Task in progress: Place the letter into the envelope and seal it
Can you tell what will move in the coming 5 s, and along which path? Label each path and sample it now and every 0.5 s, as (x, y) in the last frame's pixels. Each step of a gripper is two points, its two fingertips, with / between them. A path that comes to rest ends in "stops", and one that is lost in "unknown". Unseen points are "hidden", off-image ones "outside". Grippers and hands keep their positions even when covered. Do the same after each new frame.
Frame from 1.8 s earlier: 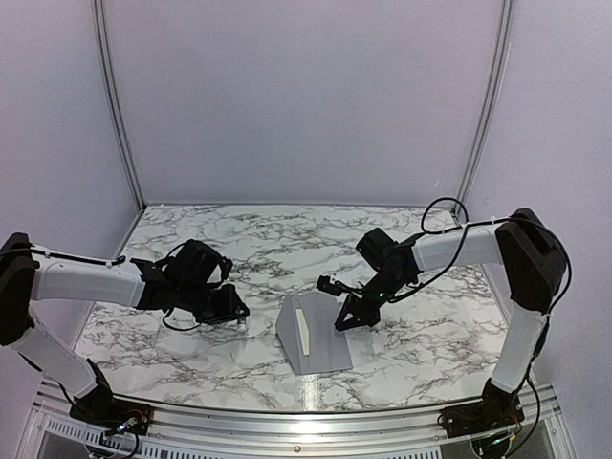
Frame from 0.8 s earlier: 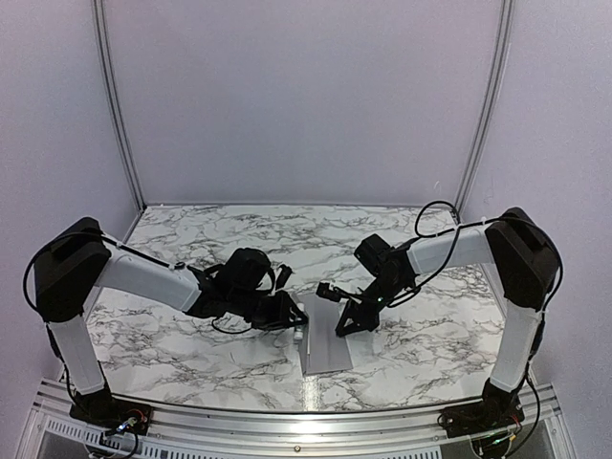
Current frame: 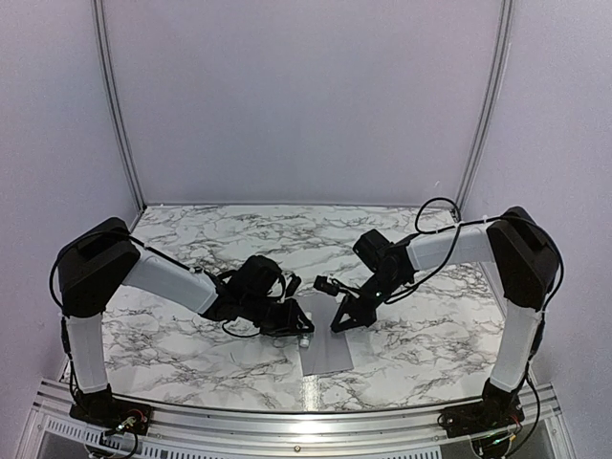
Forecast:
green and white glue stick: (305, 331) (305, 331) (305, 331) (309, 332) (304, 344) (307, 343) (307, 343) stops
robot's left gripper: (307, 331)/(312, 330) (307, 332)/(312, 330) (307, 332)/(312, 330) (310, 331)/(314, 330) (306, 344)/(310, 343) stops
robot's right gripper: (334, 330)/(334, 329) (323, 329)/(323, 329) (320, 333)/(320, 333) (319, 332)/(320, 332) (319, 332)/(319, 332) (318, 333)/(318, 332) (316, 338)/(316, 337) (316, 333)/(316, 333) (314, 328)/(314, 328) (310, 323)/(311, 323) (311, 323)/(311, 323)

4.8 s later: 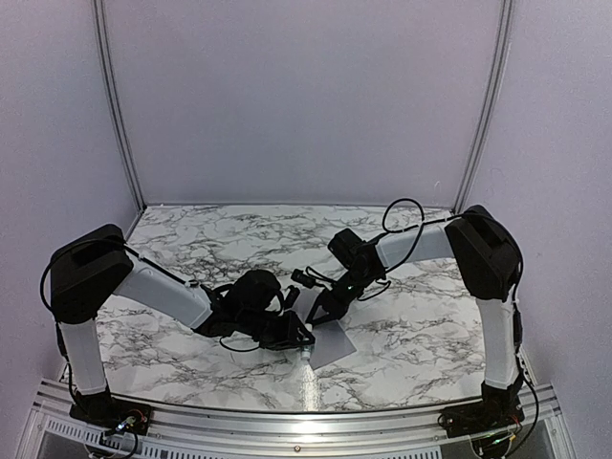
green and white glue stick: (307, 342) (304, 330) (293, 303) (302, 247) (314, 201) (334, 205) (337, 205) (339, 206) (336, 206) (350, 208) (355, 211)
robot's left gripper: (308, 343)/(312, 342) (308, 343)/(312, 342) (294, 302)/(299, 301) (277, 249)/(282, 249) (323, 203)/(326, 204) (338, 201)/(341, 203) (341, 202)/(344, 203) (342, 203)/(345, 204) (335, 202)/(341, 202) (354, 205)/(358, 207) (361, 207)/(363, 210)
robot's right gripper: (310, 323)/(311, 323) (311, 323)/(311, 322) (314, 316)/(314, 315) (352, 233)/(355, 221) (367, 230)/(367, 214) (347, 248)/(337, 234) (342, 241)/(332, 230) (337, 233)/(335, 232) (335, 224)/(337, 222) (364, 228)/(361, 218) (356, 250)/(347, 242)

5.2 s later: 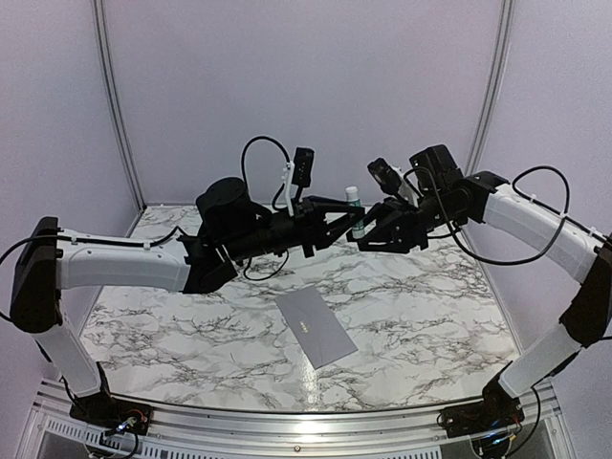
green and white glue stick: (356, 212) (349, 210) (337, 198) (340, 199) (350, 205) (347, 204) (339, 199) (337, 185) (351, 196) (351, 193) (349, 182)
robot's left gripper: (359, 209)/(361, 211) (353, 206)/(356, 208) (337, 193)/(343, 192) (341, 193)/(345, 195) (355, 203)/(357, 206) (355, 201)/(357, 204) (339, 196)/(345, 195) (339, 180)/(344, 182) (356, 195)/(358, 197) (354, 190)/(357, 192) (345, 181)/(351, 180)
robot's right gripper: (360, 246)/(350, 239) (351, 240)/(349, 238) (349, 213)/(356, 205) (367, 235)/(360, 225) (356, 239)/(348, 232) (350, 233)/(348, 231) (344, 219)/(346, 216) (370, 230)/(368, 220) (357, 239)/(348, 231) (349, 228)/(348, 226) (351, 203)/(359, 196)

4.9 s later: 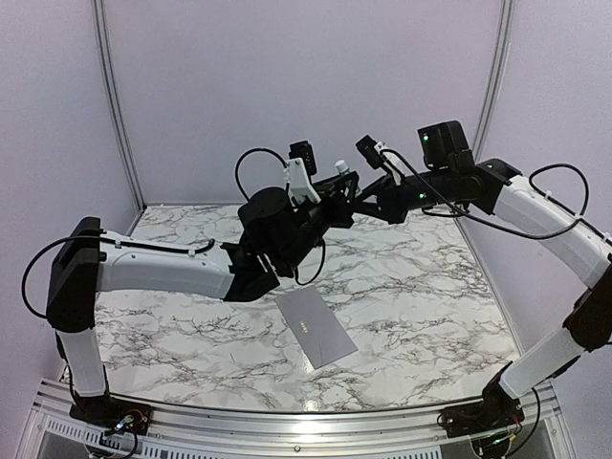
green and white glue stick: (348, 181) (351, 185) (356, 191) (355, 188) (352, 188) (354, 194) (357, 198) (358, 199) (353, 191) (336, 203) (348, 230)
robot's left gripper: (348, 178)/(354, 177) (347, 180)/(351, 182) (362, 191)/(364, 193) (360, 187)/(362, 188) (350, 180)/(356, 179) (350, 186)/(353, 188) (362, 194)/(364, 197) (363, 196)/(365, 199) (353, 184)/(358, 184) (336, 202)/(341, 204) (353, 227)/(356, 231)
robot's right gripper: (352, 205)/(354, 203) (373, 215)/(371, 204) (369, 227)/(360, 218) (362, 217)/(360, 215) (358, 203)/(361, 200) (375, 220)/(374, 208) (368, 227)/(361, 218) (364, 224)/(361, 221) (358, 206)/(360, 204) (378, 205)/(384, 198) (375, 195)/(367, 185)

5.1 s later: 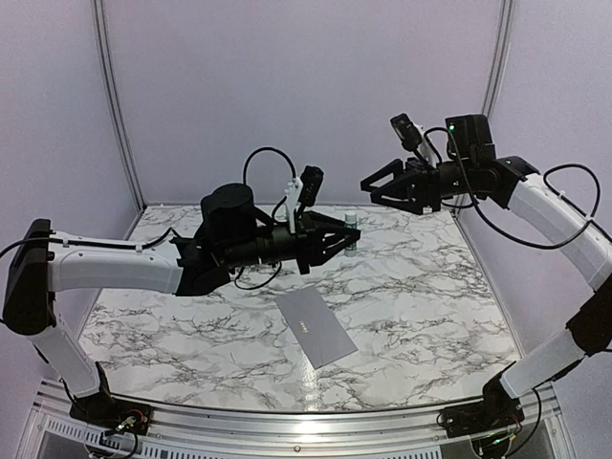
green and white glue stick: (351, 234) (356, 233) (360, 233) (362, 228) (365, 218) (365, 216) (359, 223) (344, 238) (318, 264) stops
robot's left gripper: (354, 229)/(357, 233) (362, 224)/(365, 228) (364, 227)/(366, 231) (364, 228)/(367, 232) (365, 233)/(373, 243) (367, 232)/(374, 239) (372, 236)/(375, 240) (346, 262)/(350, 266) (321, 280)/(324, 284) stops
robot's right gripper: (372, 198)/(364, 188) (361, 211)/(351, 202) (355, 216)/(350, 212) (352, 214)/(350, 212) (358, 199)/(356, 198) (359, 196)/(357, 194) (359, 199)/(357, 197) (401, 180)/(400, 174) (409, 294)/(413, 282) (408, 317)/(412, 301) (403, 322)/(407, 308)

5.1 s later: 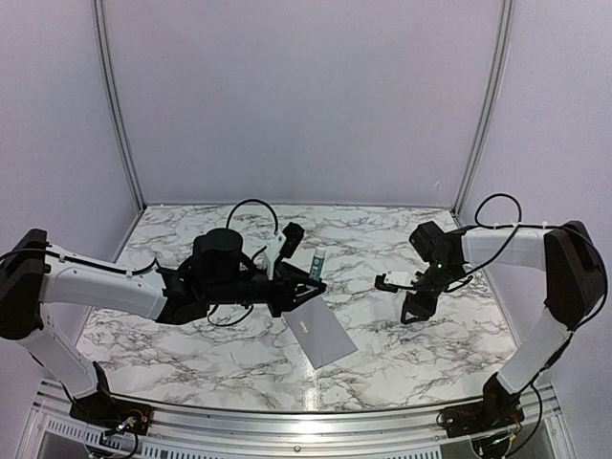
green and white glue stick: (317, 269) (317, 270) (317, 275) (319, 290) (326, 301) (329, 301) (329, 300) (328, 302) (326, 301) (329, 294) (335, 284)
small translucent glue cap: (403, 319) (403, 319) (393, 297) (371, 265) (350, 266) (344, 275) (341, 280) (337, 285) (333, 288) (336, 280) (341, 269)
robot's left gripper: (320, 283)/(324, 287) (321, 285)/(324, 289) (321, 286)/(324, 290) (311, 310)/(314, 315) (323, 313)/(326, 319) (325, 314)/(328, 320) (326, 311)/(329, 317) (323, 314)/(326, 319) (324, 314)/(327, 319) (322, 296)/(326, 300) (334, 300)/(337, 305)
robot's right gripper: (403, 322)/(407, 309) (402, 323)/(404, 315) (400, 310)/(402, 306) (370, 255)/(370, 252) (356, 266)/(354, 263) (348, 278)/(345, 275) (346, 282)/(344, 278) (342, 288)/(340, 284) (337, 289)/(335, 286) (355, 252)/(354, 240) (375, 242)/(365, 229)

